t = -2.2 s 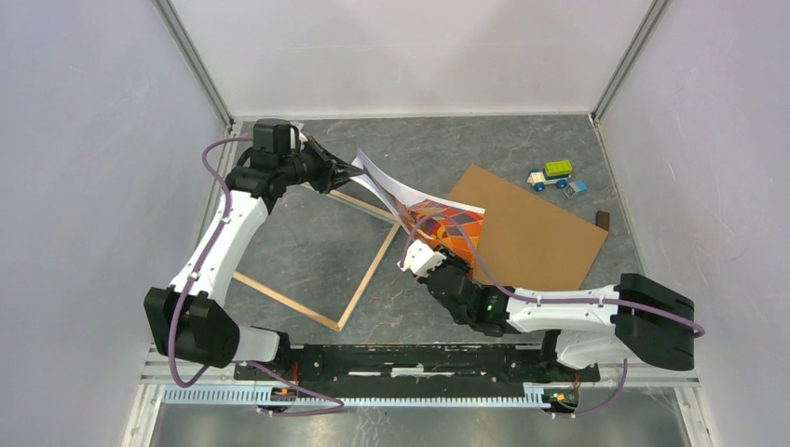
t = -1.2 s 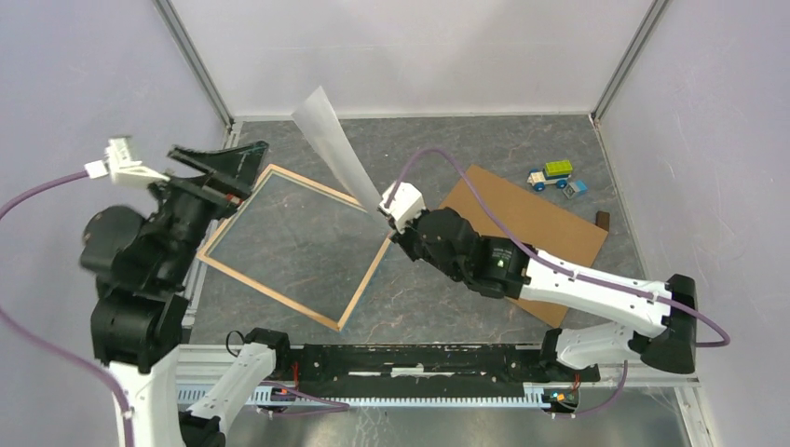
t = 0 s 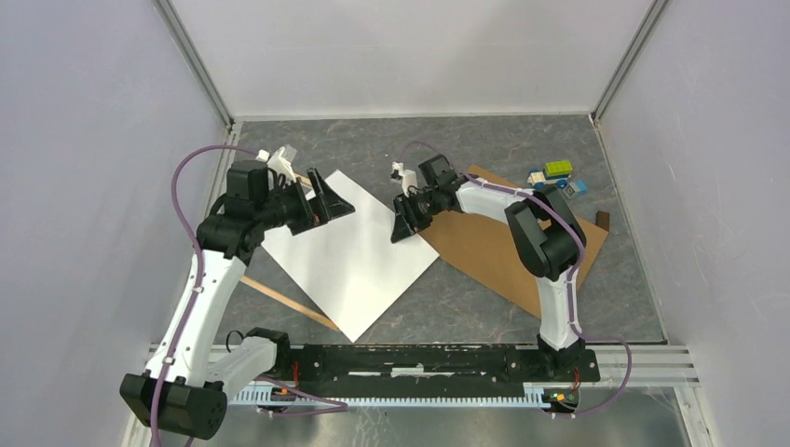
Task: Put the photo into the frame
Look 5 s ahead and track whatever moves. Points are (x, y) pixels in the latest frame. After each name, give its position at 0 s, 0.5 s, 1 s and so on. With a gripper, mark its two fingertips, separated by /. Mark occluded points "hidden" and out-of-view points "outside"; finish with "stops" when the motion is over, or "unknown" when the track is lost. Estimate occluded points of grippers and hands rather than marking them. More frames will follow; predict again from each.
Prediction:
photo print with white back: (349, 252) (349, 252) (349, 252) (344, 251) (329, 248) (315, 245) (306, 242) stops
robot's left gripper: (328, 218)/(353, 208) (327, 226)/(354, 219) (322, 224)/(352, 223) (326, 227)/(357, 230) stops
robot's right gripper: (392, 240)/(400, 236) (423, 238)/(447, 231) (427, 266)/(442, 273) (411, 257)/(418, 266) (403, 246)/(403, 247) (383, 230)/(383, 230) (372, 233)/(372, 233) (372, 236)/(372, 236) (368, 235)/(369, 236) (372, 235)/(385, 237) (417, 222)/(447, 216)

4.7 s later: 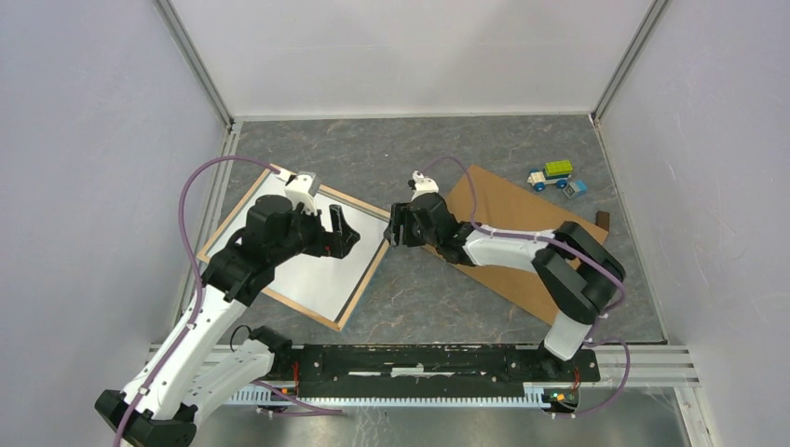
brown backing board: (513, 241) (513, 241) (513, 241) (513, 241) (513, 241) (513, 241) (511, 238) (500, 232) (478, 230) (465, 232) (462, 233)
robot's left gripper: (326, 229)/(358, 235) (328, 232)/(361, 237) (371, 243)/(401, 242) (420, 218)/(450, 218) (420, 221)/(450, 222) (426, 226)/(455, 225) (422, 224)/(449, 219) (411, 214)/(435, 204) (382, 210)/(399, 194) (379, 224)/(398, 207) (377, 231)/(399, 218)
robot's right gripper: (386, 232)/(408, 230) (450, 211)/(484, 210) (524, 221)/(556, 234) (577, 242)/(605, 264) (572, 246)/(599, 268) (563, 241)/(589, 260) (563, 236)/(588, 252) (555, 230)/(578, 243) (522, 233)/(545, 242) (516, 234)/(540, 243) (512, 234)/(536, 242)

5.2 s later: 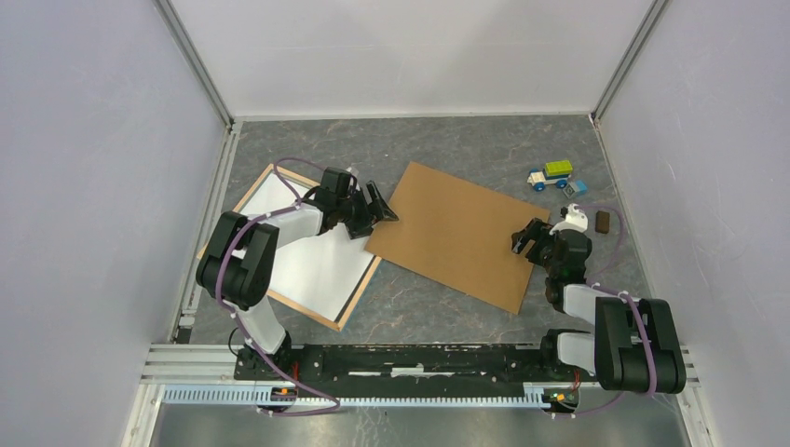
brown backing board: (462, 233) (466, 230) (470, 227) (466, 224) (459, 219) (427, 204) (409, 196) stops
robot's left gripper: (377, 231)/(398, 218) (387, 220)/(395, 215) (391, 211)/(393, 209) (403, 209)/(405, 207) (400, 211)/(400, 211) (369, 200)/(369, 200) (358, 196)/(358, 196) (351, 198)/(351, 198) (349, 202)/(349, 202) (348, 204)/(348, 204) (344, 214)/(351, 193)
robot's right gripper: (512, 234)/(536, 242) (518, 234)/(544, 243) (517, 233)/(543, 242) (513, 231)/(537, 239) (507, 230)/(534, 235) (461, 230)/(489, 216) (453, 234)/(480, 209) (438, 258)/(455, 229) (422, 244)/(439, 213) (414, 241)/(424, 215) (413, 224)/(413, 224)

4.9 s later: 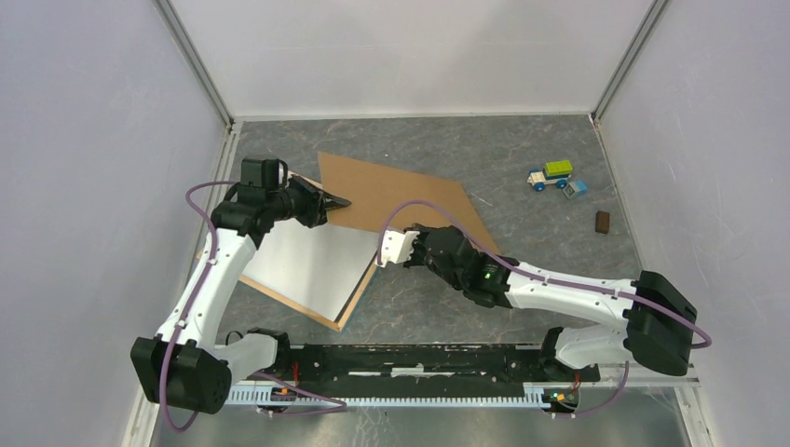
photo print with white back: (301, 242) (301, 242) (301, 242) (301, 242) (301, 242) (328, 243) (365, 245) (384, 246) (384, 246) (384, 246) (377, 252)
wooden picture frame: (302, 242) (302, 242) (302, 242) (302, 242) (302, 242) (329, 243) (365, 245) (384, 246) (384, 246) (384, 246) (377, 252)
brown backing board: (404, 202) (434, 190) (469, 165) (488, 152) (496, 151) (503, 151) (533, 145) (541, 127) (478, 129) (426, 172) (421, 193)
robot's left gripper: (347, 206)/(349, 202) (318, 205)/(338, 183) (323, 226)/(348, 209) (380, 233)/(405, 221) (384, 229)/(414, 220) (417, 233)/(447, 228) (465, 252)/(495, 252) (469, 240)/(498, 247) (371, 214)/(403, 226) (320, 227)/(357, 233) (305, 231)/(343, 225)
robot's right gripper: (412, 228)/(413, 225) (439, 210)/(439, 210) (484, 195)/(484, 195) (504, 192)/(504, 192) (513, 196)/(513, 196) (515, 196)/(515, 196) (541, 194)/(541, 194) (559, 179)/(559, 179) (487, 148)/(487, 148) (440, 166)/(440, 166) (437, 177)/(437, 177)

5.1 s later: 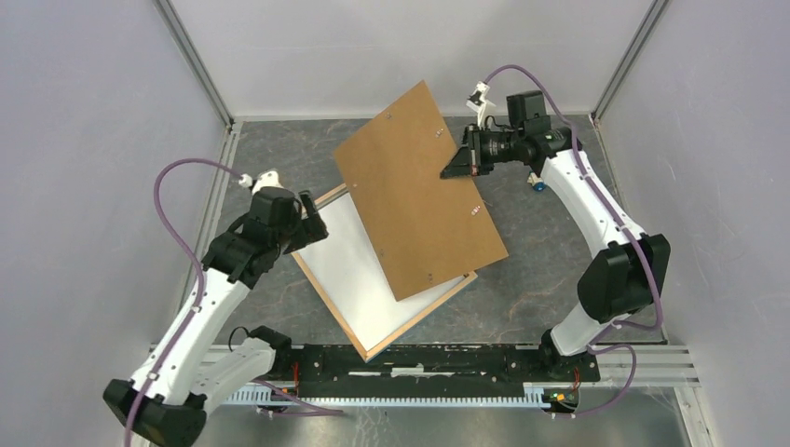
photo print with white back: (374, 254) (374, 254) (386, 245) (393, 242) (400, 241) (400, 241) (400, 241) (400, 241) (400, 241) (400, 241) (401, 230)
wooden picture frame: (374, 254) (374, 254) (386, 245) (393, 242) (400, 241) (400, 241) (400, 241) (400, 241) (400, 241) (400, 241) (401, 230)
brown backing board: (417, 196) (416, 228) (416, 232) (416, 243) (411, 248) (404, 234) (401, 231) (399, 230) (402, 234) (401, 233) (397, 211)
robot's left gripper: (289, 238)/(324, 225) (302, 275)/(322, 249) (312, 249)/(330, 226) (321, 235)/(339, 215) (327, 226)/(345, 208) (327, 229)/(345, 211) (328, 228)/(346, 211) (328, 228)/(346, 211) (328, 228)/(346, 211) (328, 233)/(347, 215) (318, 259)/(342, 237)
robot's right gripper: (441, 174)/(441, 174) (447, 204)/(447, 204) (448, 207)/(448, 207) (448, 230)/(448, 230) (441, 215)/(441, 215) (433, 211)/(433, 211) (429, 207)/(429, 207) (428, 205)/(428, 205) (433, 215)/(433, 215) (432, 212)/(432, 212) (429, 183)/(429, 183)

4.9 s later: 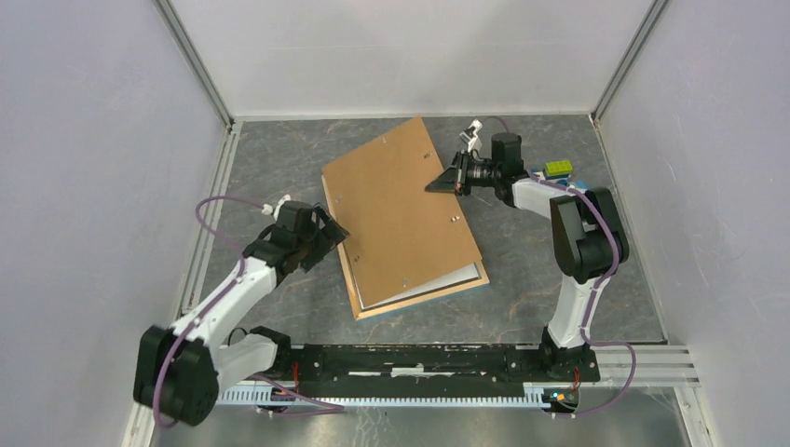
brown backing board: (397, 214) (394, 192) (405, 212) (404, 215) (402, 220) (401, 223) (401, 227) stops
robot's left gripper: (322, 254)/(346, 233) (320, 254)/(342, 231) (325, 240)/(342, 217) (335, 238)/(351, 216) (337, 237)/(352, 217) (337, 237)/(352, 218) (336, 240)/(351, 221) stops
robot's right gripper: (428, 188)/(428, 188) (429, 175)/(429, 175) (437, 193)/(437, 193) (435, 194)/(435, 194) (434, 199)/(434, 199) (433, 204)/(433, 204) (431, 207)/(438, 211) (437, 203)/(457, 202) (440, 211)/(460, 209) (442, 204)/(460, 202) (442, 204)/(454, 202)

